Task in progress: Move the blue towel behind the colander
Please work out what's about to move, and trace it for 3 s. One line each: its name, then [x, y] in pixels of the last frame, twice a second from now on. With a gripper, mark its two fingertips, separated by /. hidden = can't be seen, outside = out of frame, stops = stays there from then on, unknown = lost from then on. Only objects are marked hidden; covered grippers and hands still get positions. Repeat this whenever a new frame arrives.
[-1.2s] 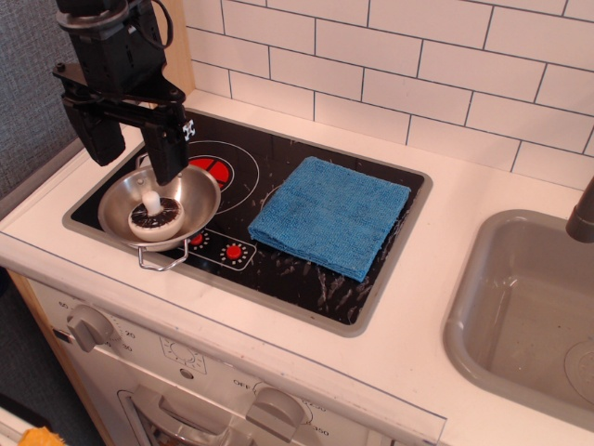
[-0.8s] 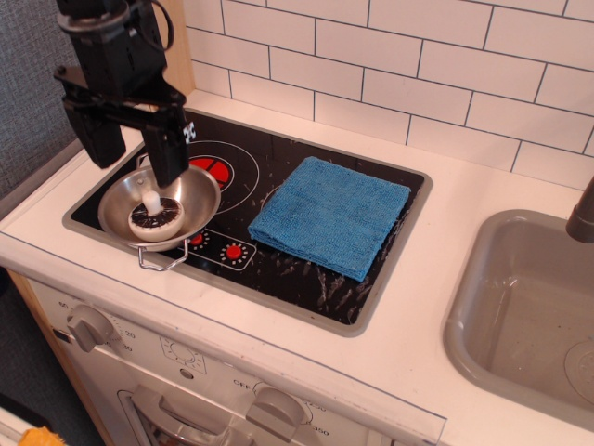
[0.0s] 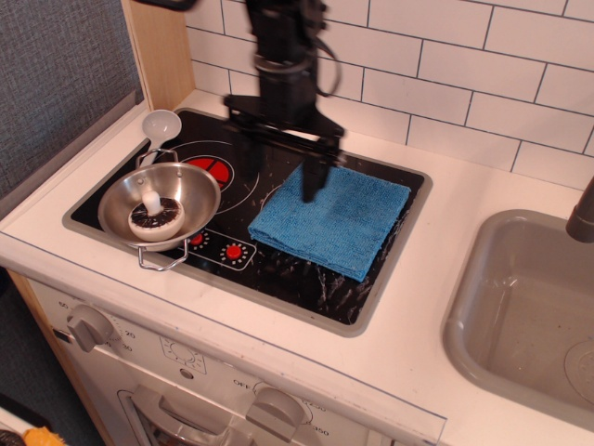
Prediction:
blue towel: [330, 216] [331, 214] [335, 203] [316, 175] [262, 158] [239, 155] [239, 156]
black robot gripper: [248, 180]/[310, 200] [303, 192]/[360, 215] [312, 188]/[366, 210] [296, 161]/[347, 181] [241, 147]/[290, 164] [222, 118]/[271, 131] [204, 91]/[254, 103]

